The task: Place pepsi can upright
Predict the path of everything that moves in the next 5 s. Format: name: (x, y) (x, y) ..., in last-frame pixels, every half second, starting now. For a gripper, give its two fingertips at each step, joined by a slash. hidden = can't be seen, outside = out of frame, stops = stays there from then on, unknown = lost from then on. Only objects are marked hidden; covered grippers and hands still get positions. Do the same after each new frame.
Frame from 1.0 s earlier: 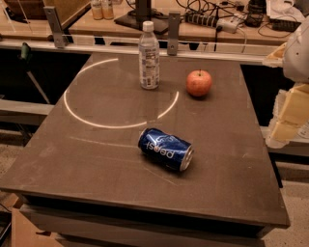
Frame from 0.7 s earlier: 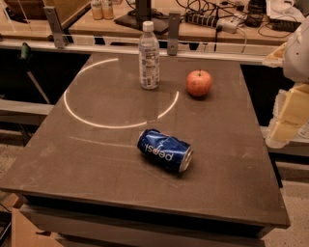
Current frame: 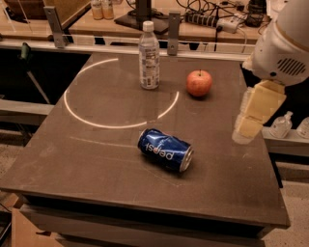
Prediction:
blue Pepsi can: (166, 150) (166, 150) (165, 151) (165, 151) (165, 152) (164, 152) (164, 153) (165, 131) (181, 114) (191, 115) (199, 114)
robot gripper: (240, 140)/(244, 65) (202, 145)/(220, 76) (168, 157)/(193, 90) (148, 168)/(175, 105) (134, 178)/(162, 116) (139, 175)/(161, 125) (149, 165)/(159, 137) (150, 143)/(160, 116) (161, 119)/(172, 96) (177, 119)/(185, 94) (190, 118)/(195, 92)

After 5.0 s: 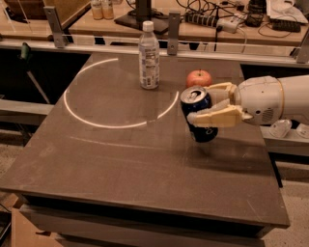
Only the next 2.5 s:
blue Pepsi can: (199, 114) (204, 118) (205, 123) (204, 128) (204, 130) (204, 132)
robot gripper: (190, 118)/(195, 92) (197, 123)/(200, 96) (199, 128)/(201, 102) (199, 132)/(202, 105) (199, 137)/(201, 106) (199, 140)/(200, 105)

